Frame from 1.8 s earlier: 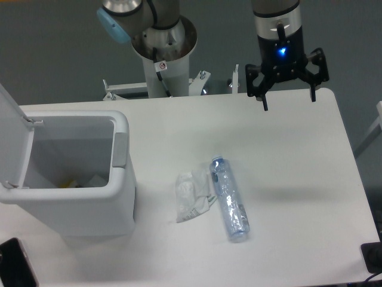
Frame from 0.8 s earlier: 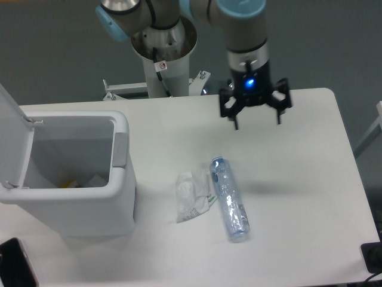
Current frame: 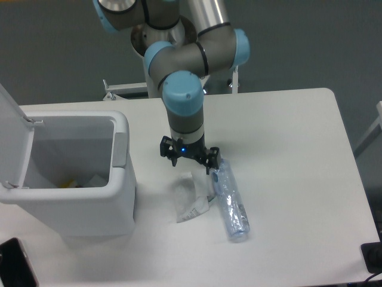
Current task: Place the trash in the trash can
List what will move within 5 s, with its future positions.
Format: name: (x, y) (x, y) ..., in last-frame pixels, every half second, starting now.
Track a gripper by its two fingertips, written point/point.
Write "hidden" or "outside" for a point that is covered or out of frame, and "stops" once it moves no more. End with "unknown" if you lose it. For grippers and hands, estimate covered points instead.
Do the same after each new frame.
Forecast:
crumpled white plastic wrapper: (193, 195) (193, 196) (189, 199) (188, 206) (193, 224) (146, 195) (99, 166) (85, 166) (84, 176) (87, 183) (87, 183)
gripper: (206, 171)/(175, 163) (204, 175)/(179, 168) (193, 175)/(193, 175) (197, 179)/(197, 179) (217, 200)/(217, 200) (216, 186)/(216, 186) (128, 114)/(128, 114) (72, 122)/(72, 122) (89, 119)/(46, 108) (222, 132)/(178, 137) (262, 183)/(226, 192)

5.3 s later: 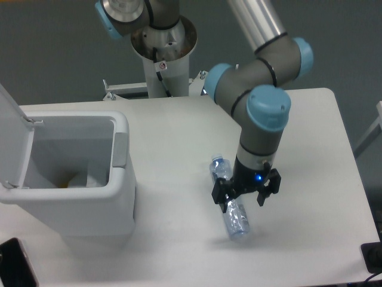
clear plastic bottle: (230, 200) (230, 200) (230, 200) (230, 200) (230, 199) (232, 199) (236, 199) (241, 200) (173, 162) (87, 158) (72, 162)
gripper: (258, 203)/(224, 209) (252, 213)/(221, 219) (254, 217)/(222, 223) (250, 219)/(221, 225) (248, 219)/(225, 224) (246, 220)/(228, 224) (258, 220)/(238, 224) (272, 228)/(245, 229) (193, 174)/(156, 166) (83, 175)/(49, 162) (69, 187)/(39, 173)

